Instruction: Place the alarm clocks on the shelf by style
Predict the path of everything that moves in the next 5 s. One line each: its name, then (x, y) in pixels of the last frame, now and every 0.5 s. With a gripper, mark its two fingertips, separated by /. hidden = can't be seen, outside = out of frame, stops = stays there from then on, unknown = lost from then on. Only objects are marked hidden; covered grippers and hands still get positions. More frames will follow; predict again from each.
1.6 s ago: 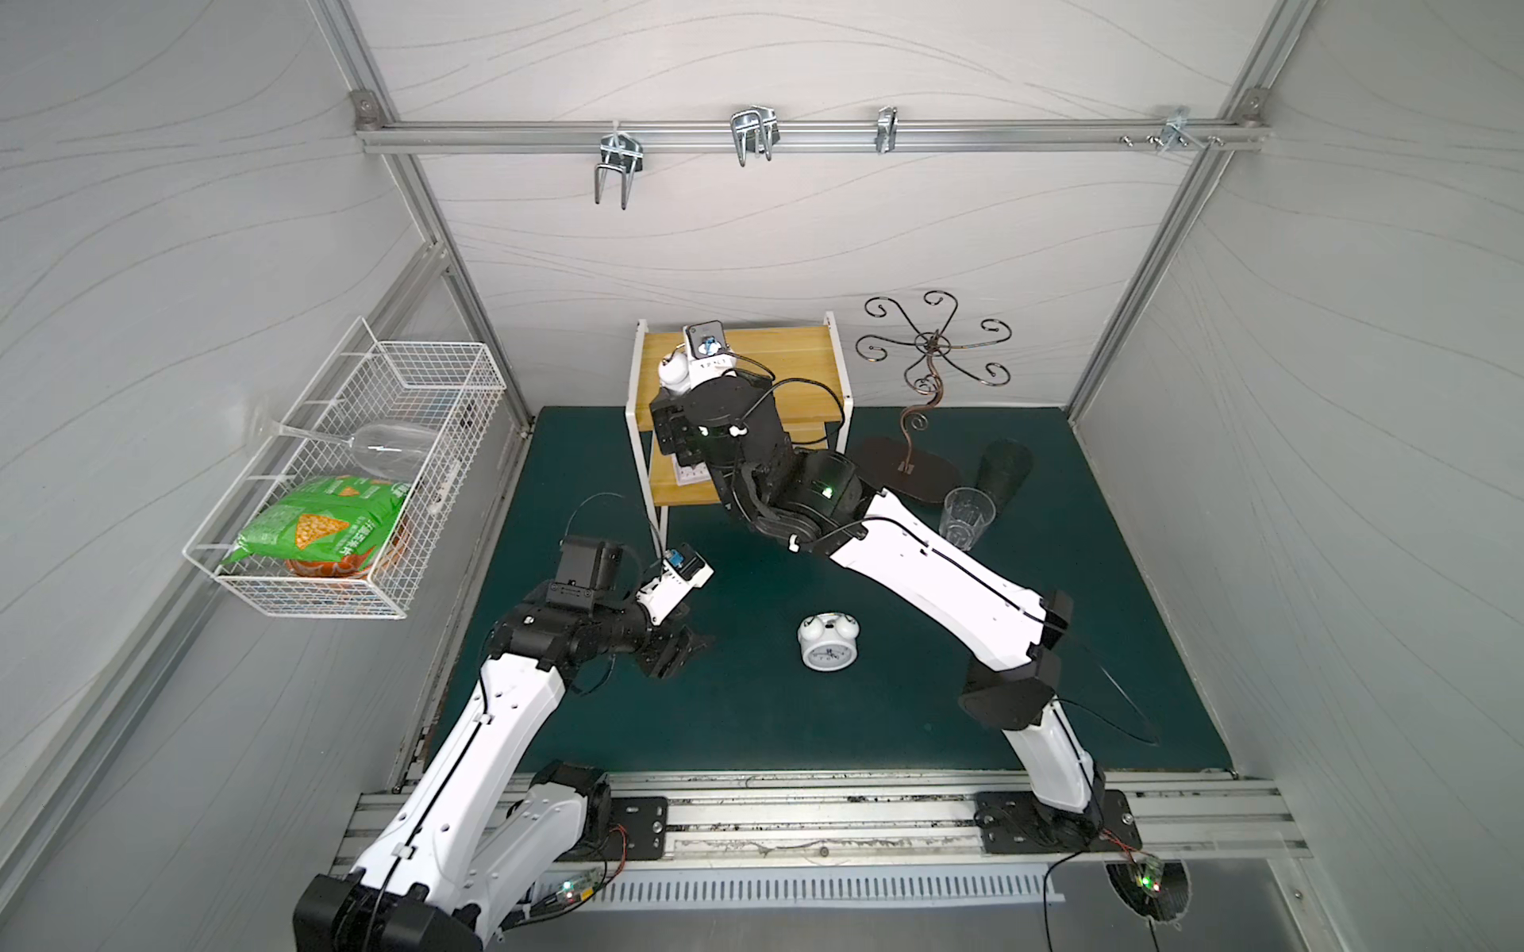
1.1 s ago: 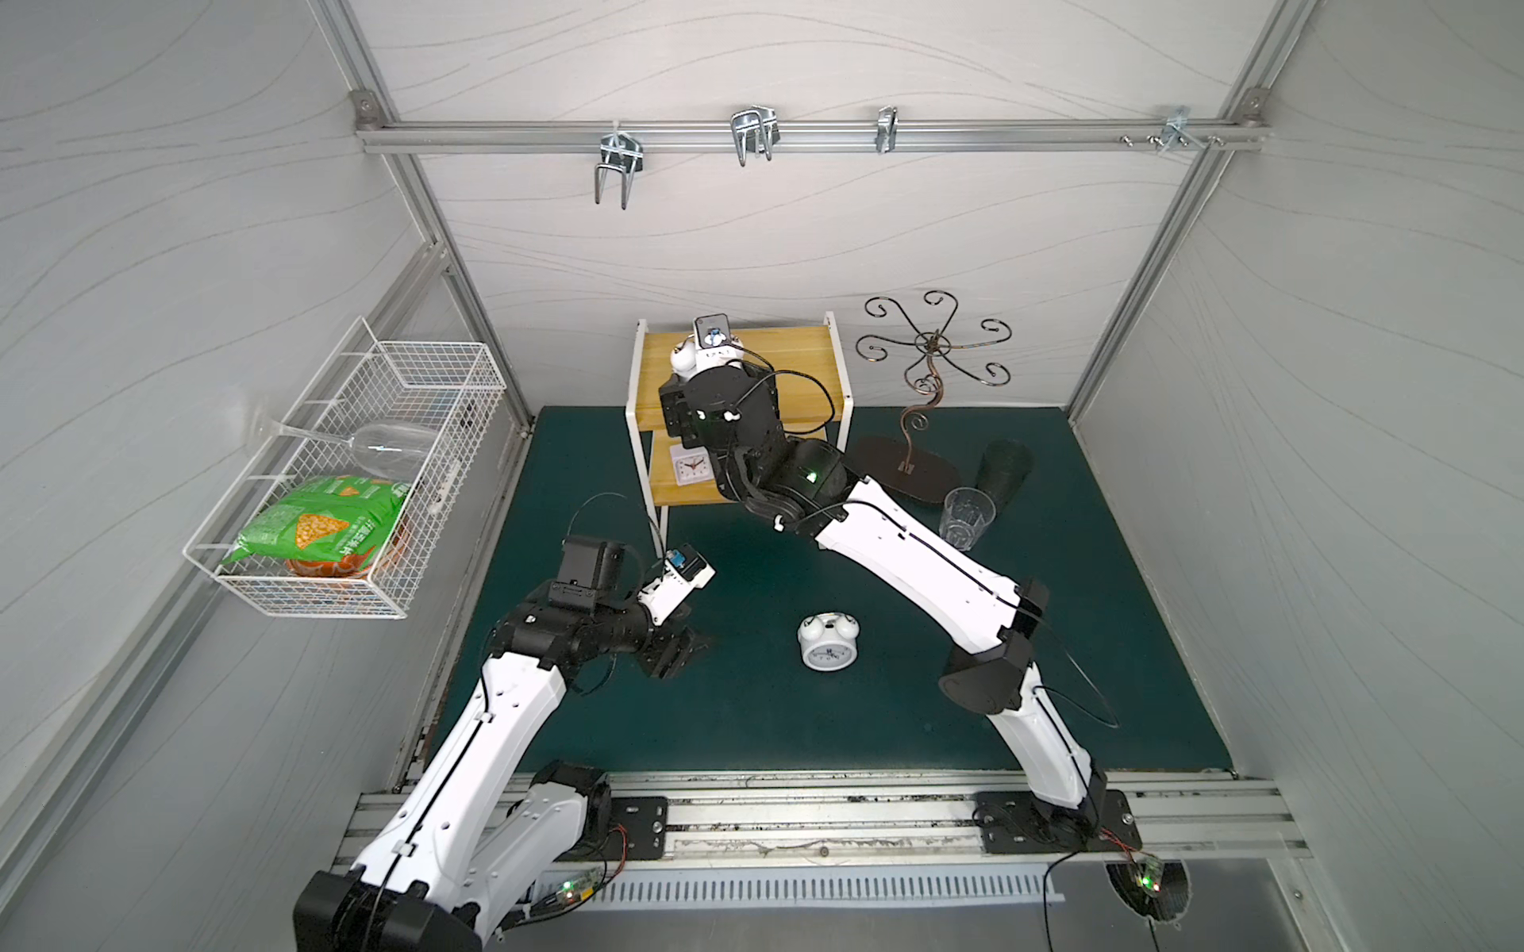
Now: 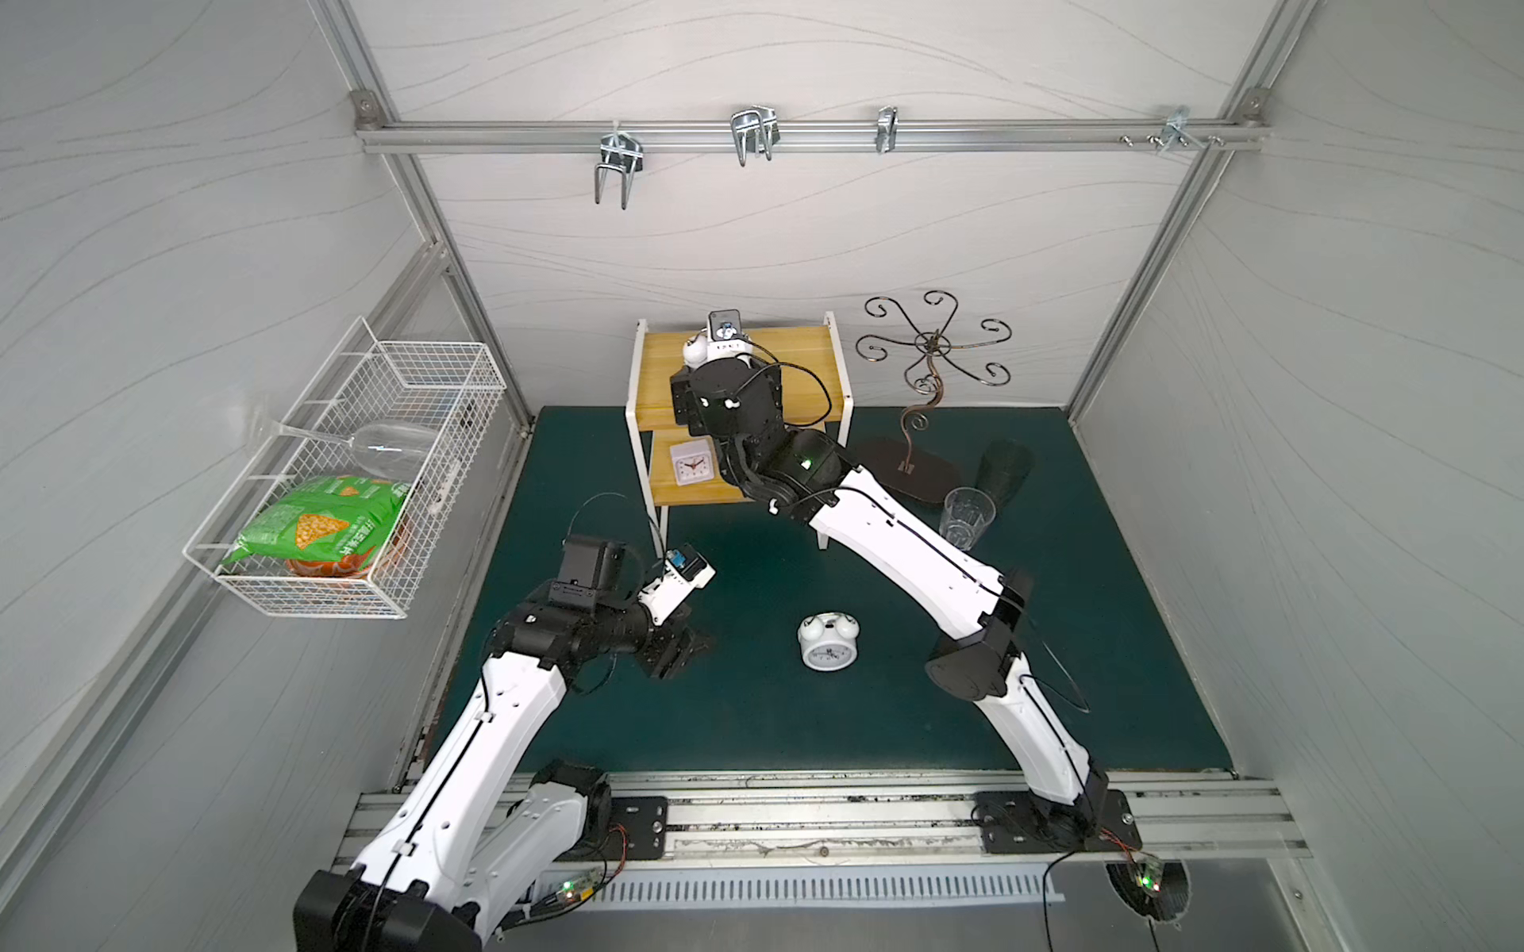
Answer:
white twin-bell alarm clock: (717, 374) (717, 376) (717, 378) (717, 386) hidden hidden (778, 465) (765, 499) (756, 506) stops
left gripper: (702, 626)/(714, 640) (702, 626)/(714, 640) (702, 626)/(714, 640) (702, 626)/(714, 640) (705, 610)/(718, 623) (714, 572)/(729, 581) (735, 544)/(750, 554) (743, 538)/(760, 551) (741, 525)/(760, 546) (739, 519)/(758, 539) (739, 518)/(755, 534)
right gripper: (686, 383)/(743, 381) (685, 383)/(743, 381) (683, 383)/(743, 381) (683, 383)/(743, 383) (706, 382)/(761, 385) (753, 388)/(801, 397) (744, 445)/(792, 457) (737, 473)/(784, 490) (730, 484)/(777, 499) stops

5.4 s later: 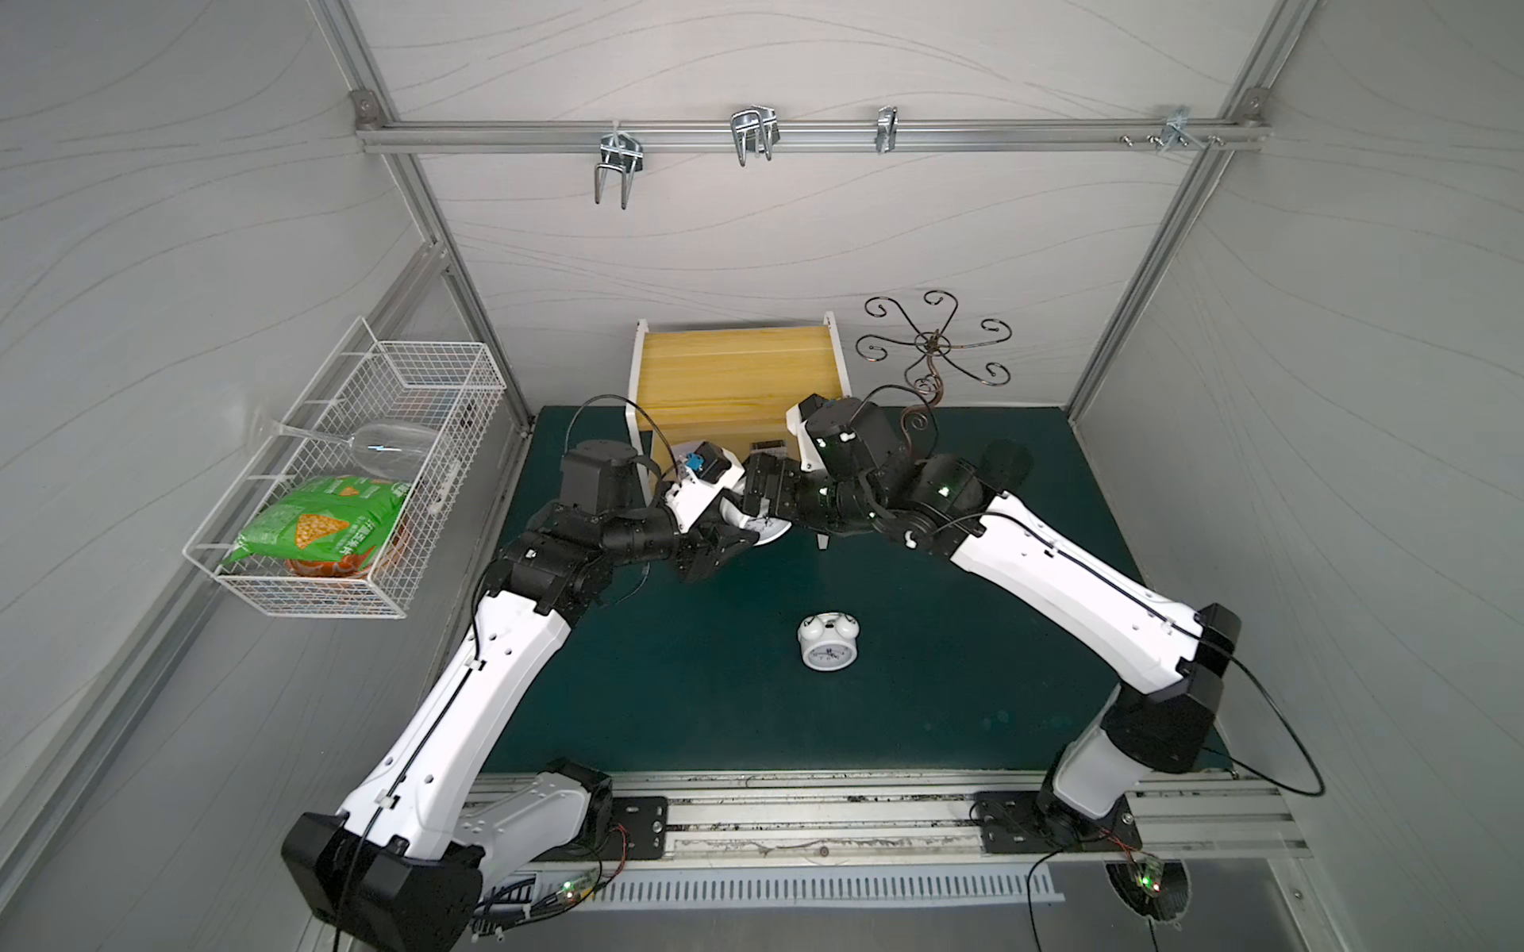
white twin-bell alarm clock: (757, 509) (755, 502) (755, 497) (757, 496) (753, 475) (734, 423) (700, 381) stops
left gripper: (743, 521)/(757, 535) (743, 521)/(755, 533) (740, 519)/(752, 531) (739, 519)/(751, 531) (733, 526)/(750, 546) (720, 562)/(736, 576) (712, 607)/(729, 621) stops
right gripper: (731, 493)/(776, 502) (736, 497)/(776, 495) (730, 513)/(781, 505) (732, 510)/(784, 506) (725, 495)/(782, 487) (709, 447)/(764, 437) (676, 407)/(731, 397) (669, 405)/(726, 393) stops

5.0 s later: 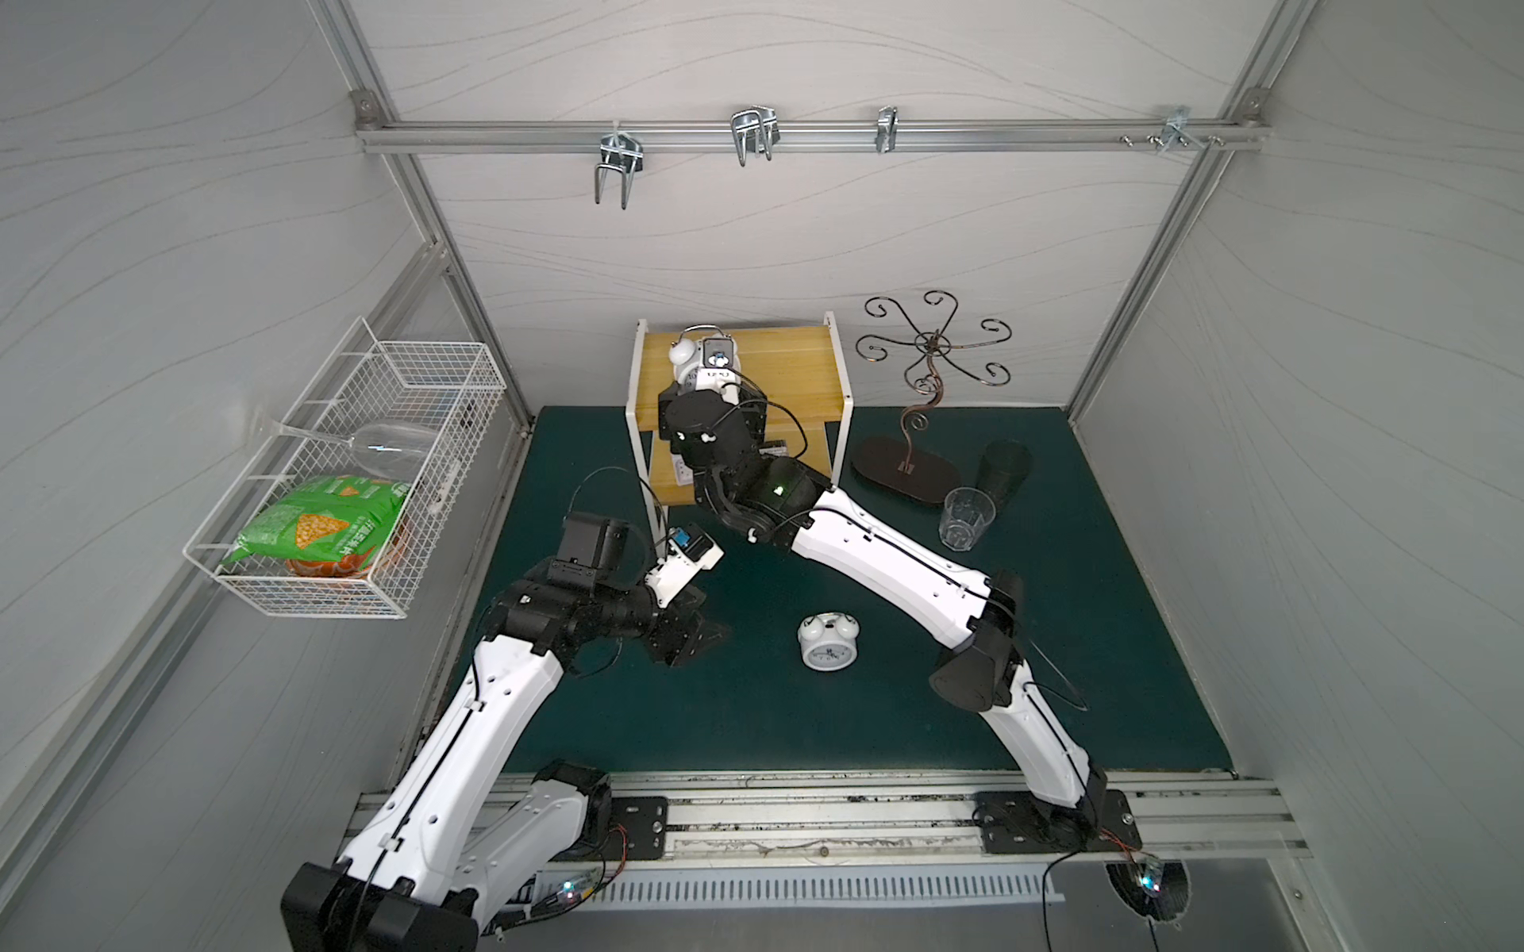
right gripper: (671, 395)/(736, 388) (671, 390)/(736, 383) (671, 390)/(736, 383) (679, 387)/(743, 381) (680, 387)/(747, 382) (676, 387)/(754, 383) (669, 386)/(764, 383) (662, 394)/(762, 392) (661, 417)/(765, 414) (762, 491)/(851, 486) (818, 565)/(899, 559)

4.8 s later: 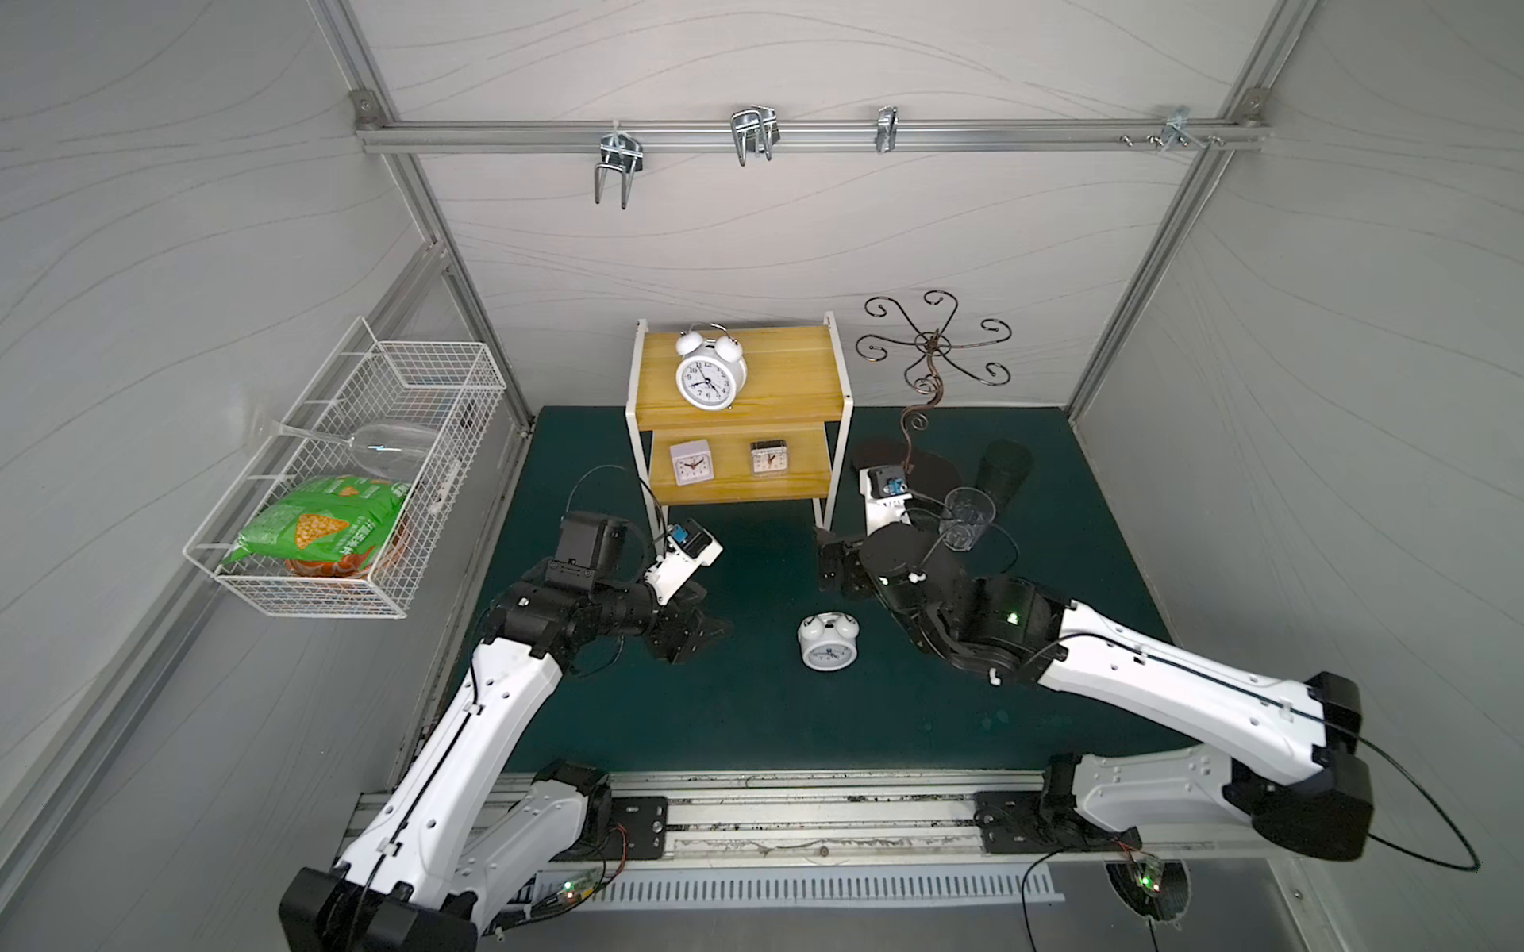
white twin-bell alarm clock: (829, 640) (829, 640) (829, 640) (829, 640) (829, 640) (829, 640) (827, 639) (825, 636) (841, 597) (846, 517) (829, 443)
right gripper: (822, 535)/(903, 528) (813, 610)/(893, 604) (809, 670)/(886, 666) (809, 683)/(883, 679) (801, 669)/(873, 666) (796, 658)/(866, 656) (797, 652)/(861, 650) (798, 648)/(856, 646) (812, 619)/(872, 612) (817, 546)/(877, 535) (799, 474)/(859, 462)

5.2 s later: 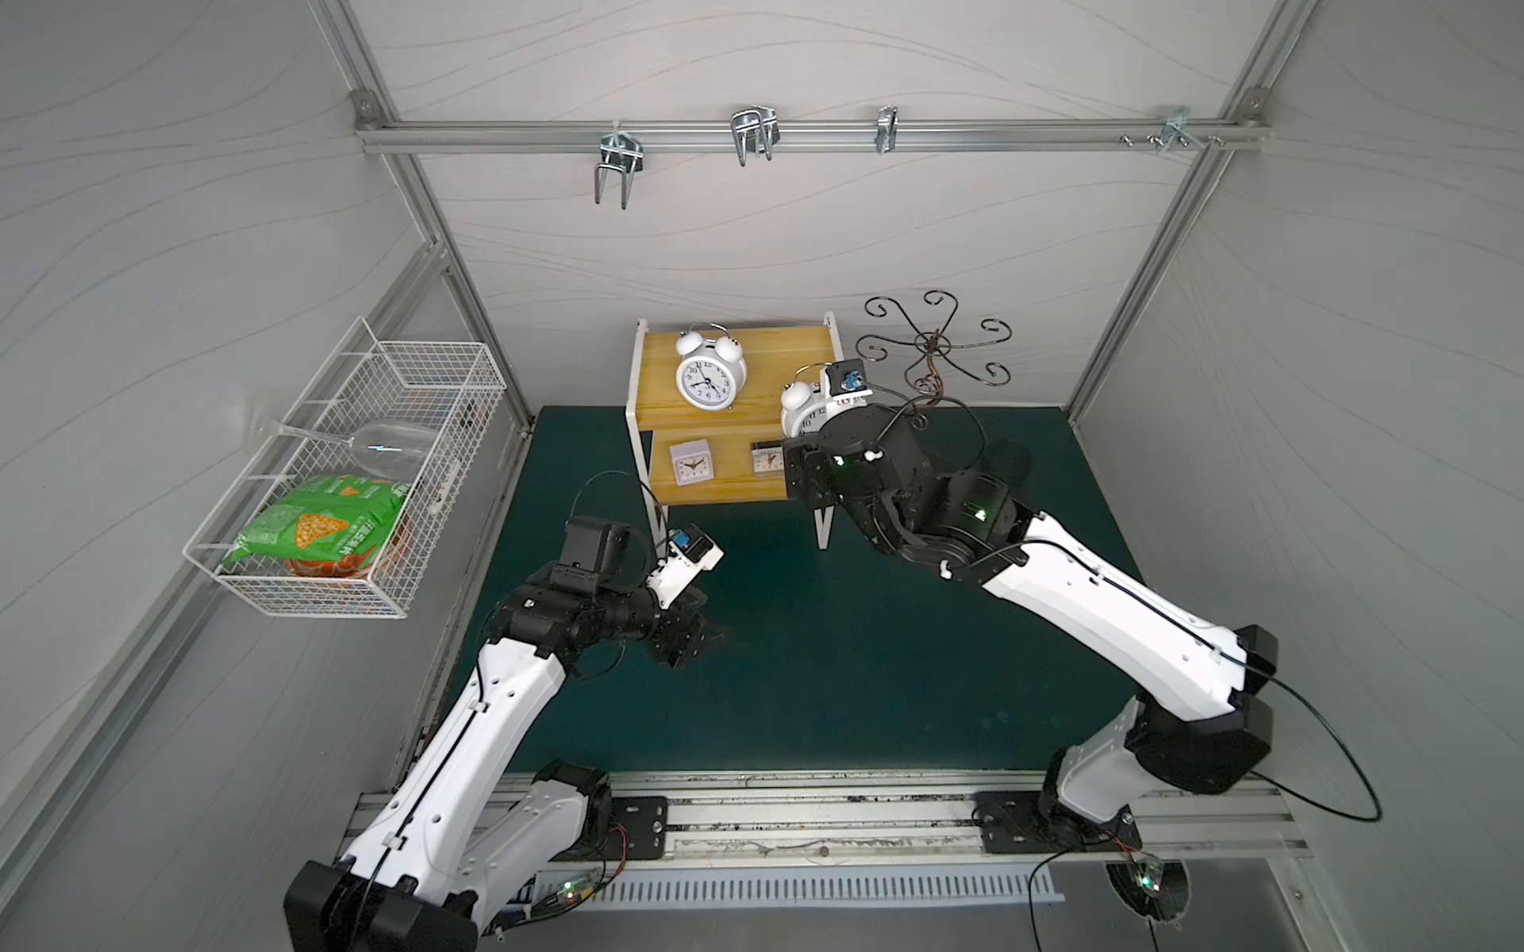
white twin-bell alarm clock: (817, 414) (797, 376) (797, 365) stops
right gripper: (786, 445)/(845, 433) (768, 403)/(827, 393) (767, 390)/(827, 382) (771, 384)/(830, 377) (771, 382)/(830, 375) (769, 381)/(829, 374) (766, 383)/(826, 376) (762, 386)/(824, 379) (760, 386)/(826, 380) (758, 384)/(832, 381) (769, 381)/(847, 379)

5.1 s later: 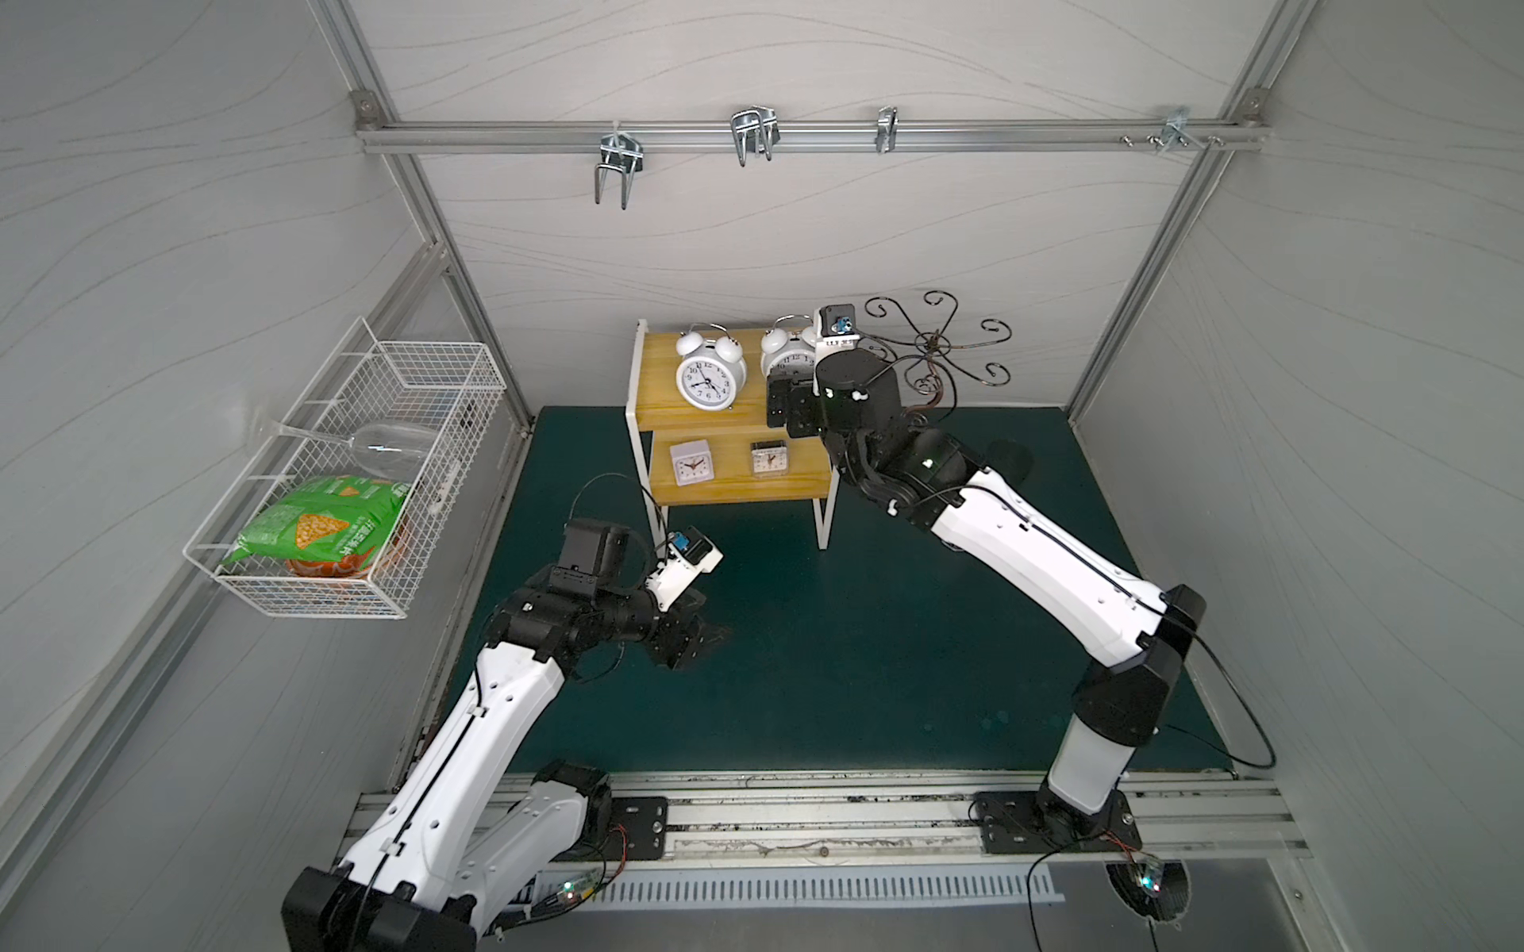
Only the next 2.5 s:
left gripper: (712, 619)/(731, 633) (706, 613)/(721, 627) (687, 599)/(696, 614) (668, 584)/(677, 596) (654, 569)/(666, 578) (643, 557)/(657, 564)
right gripper: (771, 381)/(850, 378) (852, 444)/(921, 445) (938, 511)/(986, 512) (962, 538)/(998, 538) (954, 543)/(987, 543) (948, 547)/(979, 547)

